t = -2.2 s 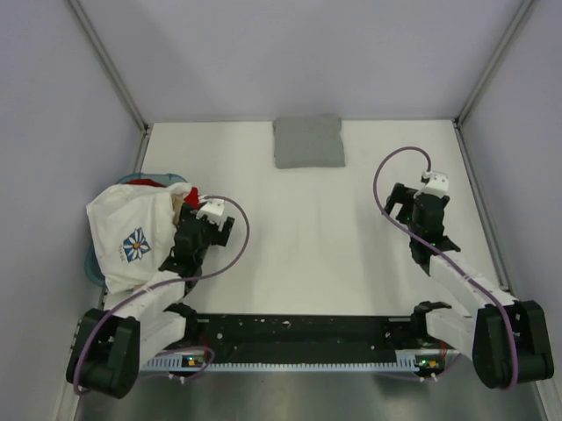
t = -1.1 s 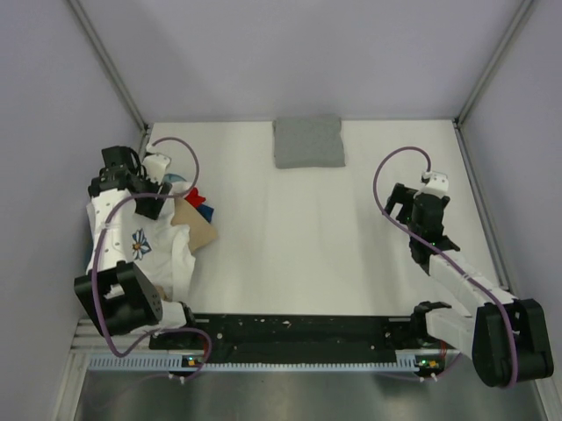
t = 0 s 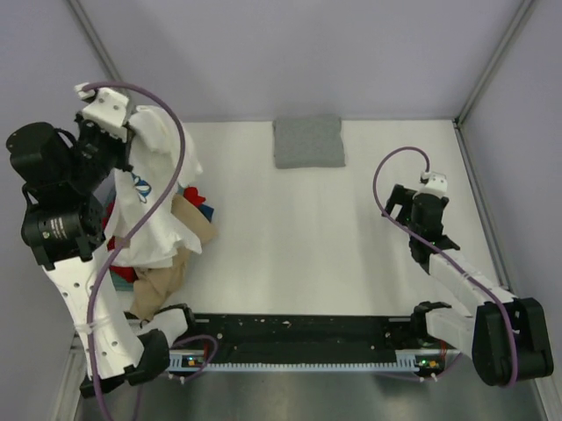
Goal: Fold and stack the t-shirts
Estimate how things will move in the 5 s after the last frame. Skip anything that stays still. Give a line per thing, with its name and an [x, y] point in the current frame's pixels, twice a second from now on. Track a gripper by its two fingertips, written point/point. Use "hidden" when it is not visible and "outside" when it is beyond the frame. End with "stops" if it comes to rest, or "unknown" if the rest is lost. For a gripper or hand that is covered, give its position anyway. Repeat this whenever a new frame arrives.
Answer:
white t-shirt with daisy print: [154, 193] [252, 226] [294, 241] [293, 241] [293, 236] [303, 190] [296, 180] [277, 209] [275, 210] [275, 209] [296, 181]
robot's left gripper: [137, 123]/[137, 123] [294, 181]/[294, 181] [320, 163]/[332, 184] [243, 216]/[248, 243] [231, 252]/[234, 266] [241, 171]/[241, 171] [215, 153]/[215, 153] [211, 182]/[211, 182] [211, 183]/[211, 183] [211, 183]/[211, 183] [216, 153]/[216, 153]
robot's right gripper: [389, 200]/[419, 208] [376, 174]/[406, 178] [380, 180]/[409, 183] [329, 244]/[352, 242] [339, 240]/[339, 240] [381, 158]/[382, 158] [329, 173]/[332, 171] [318, 206]/[328, 199] [309, 265]/[320, 256] [310, 249]/[310, 248] [378, 157]/[378, 157]

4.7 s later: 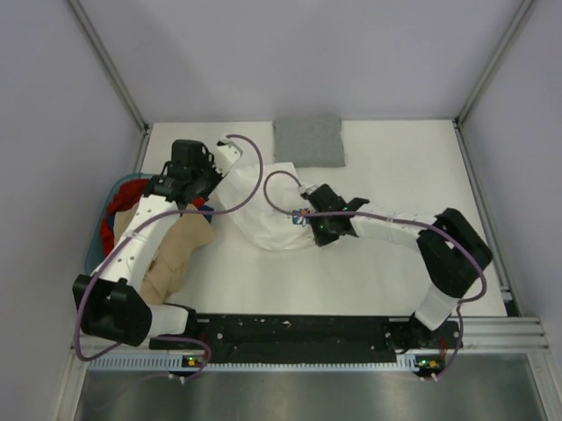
white t-shirt with daisy print: [274, 209] [303, 180] [318, 189] [329, 133] [323, 133] [314, 188] [316, 206] [319, 205] stops
robot's left gripper: [210, 183]/[210, 183] [213, 134]/[213, 134] [200, 156]/[200, 156] [218, 101]/[218, 101] [212, 89]/[212, 89] [203, 225]/[203, 225] [202, 221]/[202, 221] [204, 223]/[204, 223] [225, 249]/[226, 249] [216, 242]/[216, 243] [216, 243]/[216, 244]
robot's right gripper: [318, 241]/[318, 241] [408, 129]/[409, 129] [439, 153]/[440, 153] [431, 78]/[431, 78] [450, 98]/[451, 98] [313, 294]/[317, 288] [351, 240]/[374, 241] [389, 231]/[391, 233] [420, 219]/[432, 234] [364, 232]/[375, 234] [357, 251]/[361, 252]

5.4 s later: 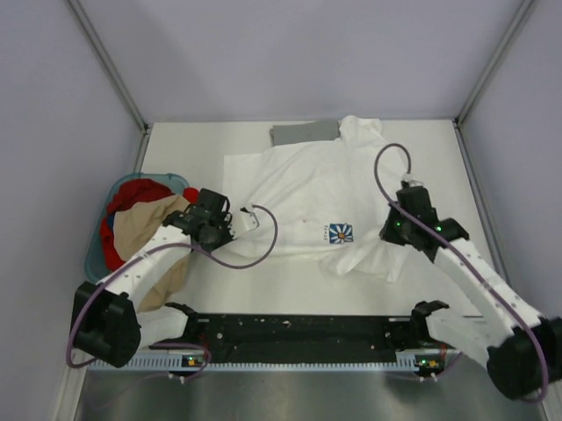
white t-shirt with daisy print: [321, 203] [320, 207] [318, 214] [318, 215] [318, 215] [318, 215] [318, 215] [319, 215] [320, 215] [320, 215] [321, 210]
robot's left gripper: [216, 243]/[216, 244] [220, 259]/[220, 260] [227, 273]/[227, 293] [234, 299]/[230, 319] [232, 296]/[232, 296] [231, 263]/[231, 263] [234, 277]/[233, 293] [244, 239]/[244, 259] [242, 248]/[241, 261] [238, 256]/[238, 256] [233, 242]/[233, 242]
robot's right gripper: [382, 234]/[383, 234] [435, 226]/[435, 226] [432, 234]/[432, 234] [429, 232]/[430, 232] [434, 229]/[434, 229] [427, 217]/[427, 218] [421, 216]/[421, 217] [418, 219]/[418, 219] [417, 220]/[418, 220] [418, 220]/[418, 220] [419, 213]/[419, 213]

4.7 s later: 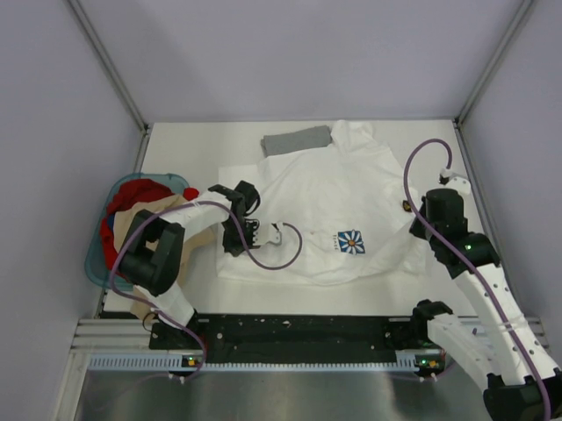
white t-shirt with daisy print: [320, 215] [321, 206] [323, 199] stops
robot's left gripper: [236, 256]/[236, 256] [229, 231]/[229, 231] [218, 209]/[218, 209] [217, 208]/[217, 208] [218, 212]/[218, 212] [217, 213]/[217, 213] [217, 214]/[217, 214] [217, 215]/[217, 215] [215, 213]/[215, 213] [212, 210]/[216, 217] [219, 206]/[225, 218]
robot's right gripper: [419, 220]/[419, 220] [417, 196]/[418, 196] [398, 166]/[398, 166] [392, 161]/[393, 161] [387, 161]/[387, 161] [383, 162]/[383, 162] [382, 170]/[401, 169] [405, 222]/[418, 227] [419, 225]/[422, 226] [428, 221]/[446, 232] [415, 235]/[432, 249]

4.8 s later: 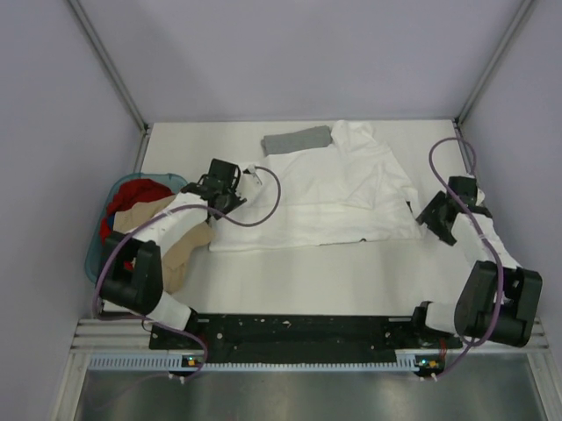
robot's left gripper: [213, 199]/[220, 210] [215, 239]/[219, 257] [214, 241]/[214, 241] stops
robot's right gripper: [422, 224]/[440, 238] [417, 236]/[421, 240] [423, 243]/[423, 243] [413, 202]/[432, 214] [374, 207]/[387, 212] [368, 209]/[375, 212] [368, 197]/[368, 197] [344, 179]/[349, 181] [369, 179]/[397, 190] [416, 225]/[432, 244] [420, 229]/[425, 238]

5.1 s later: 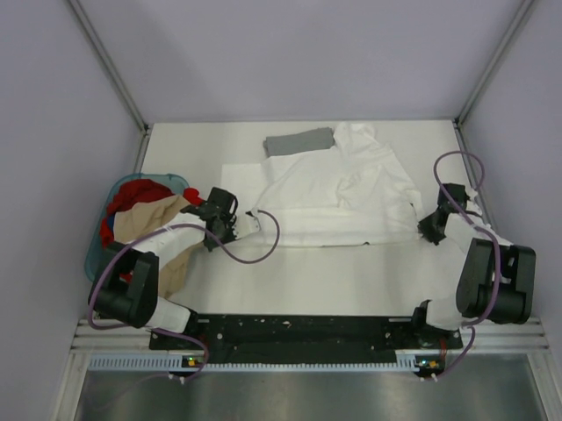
white t-shirt with daisy print: [325, 197] [334, 177] [335, 153] [338, 173] [326, 213] [322, 235] [322, 242] stops
robot's left gripper: [213, 242]/[213, 242] [213, 201]/[213, 201] [202, 145]/[202, 145] [195, 159]/[195, 159] [195, 257]/[195, 257] [200, 279]/[200, 279] [202, 245]/[204, 268] [214, 179]/[220, 193] [209, 184]/[217, 199] [213, 193]/[219, 204] [218, 209]/[218, 209]
robot's right gripper: [423, 233]/[425, 235] [446, 188]/[446, 189] [468, 133]/[469, 133] [464, 161]/[465, 162] [422, 254]/[423, 255] [432, 273]/[433, 275] [453, 247]/[462, 279] [412, 155]/[429, 167] [379, 157]/[394, 165] [369, 158]/[380, 164] [377, 160]/[378, 160]

